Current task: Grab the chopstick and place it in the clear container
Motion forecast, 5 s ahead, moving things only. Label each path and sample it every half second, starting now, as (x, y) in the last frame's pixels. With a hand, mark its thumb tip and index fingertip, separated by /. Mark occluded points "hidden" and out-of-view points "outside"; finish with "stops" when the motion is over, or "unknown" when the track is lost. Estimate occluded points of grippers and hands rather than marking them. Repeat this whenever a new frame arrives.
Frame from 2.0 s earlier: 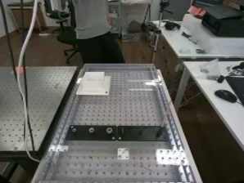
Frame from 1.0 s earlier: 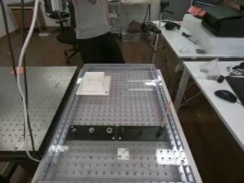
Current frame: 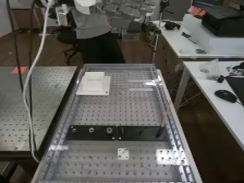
five-fingered robot hand: (128, 2)/(154, 1) (129, 24)/(158, 26) (130, 53)/(160, 67) (146, 78)/(170, 90) (156, 97)/(178, 108) (159, 103)/(180, 115) (164, 105)/(177, 108) (166, 102)/(178, 105) (167, 103)/(178, 107) (166, 105)/(171, 105) (163, 105)/(170, 105)
gloved human hand: outside outside (123, 14)/(127, 20) (131, 19)/(139, 25) (134, 24)/(141, 29) (136, 27)/(139, 32) (137, 27)/(140, 31) (137, 27)/(140, 30) (137, 27)/(140, 31) stops

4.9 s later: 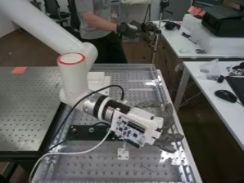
wooden chopstick: (165, 116) (165, 116) (165, 116) (165, 116) (165, 116) (165, 116) (165, 116) (165, 116) (163, 116) (164, 116) (168, 109)
five-fingered robot hand: (163, 105)/(169, 105) (165, 107)/(176, 108) (166, 108)/(175, 110) (166, 109)/(178, 111) (167, 109)/(181, 112) (166, 109)/(179, 110) (165, 108)/(177, 110) (164, 108)/(177, 109) (164, 109)/(171, 110) (164, 112)/(168, 110) (167, 108)/(171, 107)

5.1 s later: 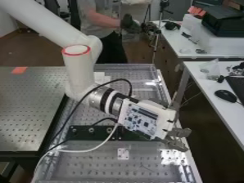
wooden chopstick: (170, 107) (174, 82) (168, 55) (157, 39) (145, 40) (137, 48) (135, 56) (133, 65) (132, 69) (133, 70) (134, 71)
five-fingered robot hand: (168, 106)/(172, 107) (173, 83)/(177, 84) (166, 56)/(170, 56) (155, 38)/(158, 38) (144, 38)/(147, 39) (135, 46)/(139, 47) (133, 56)/(137, 56) (131, 65)/(135, 65) (131, 69)/(135, 68) (132, 69)/(136, 69) (133, 70)/(137, 70)
gloved human hand: (140, 25)/(141, 28) (138, 15)/(139, 19) (133, 5)/(134, 8) outside outside (126, 10)/(128, 13) (126, 12)/(129, 15) (126, 14)/(129, 17) (127, 14)/(131, 16) (128, 14)/(132, 16) (128, 14)/(133, 17)

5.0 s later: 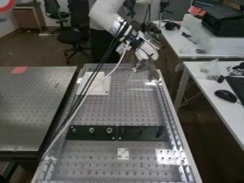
wooden chopstick: (134, 71) (133, 74) (135, 78) (140, 86) stops
five-fingered robot hand: (133, 70)/(137, 70) (132, 72)/(136, 73) (133, 72)/(136, 77) (137, 67)/(146, 78) (148, 49)/(163, 52) (159, 30)/(180, 26) (175, 17)/(199, 13) (189, 6)/(217, 2) (200, 7)/(232, 3) (208, 7)/(241, 2) (211, 6)/(242, 2)
gloved human hand: (128, 14)/(133, 17) (128, 16)/(132, 18) (129, 16)/(134, 19) (130, 8)/(138, 14) outside outside outside outside outside outside outside

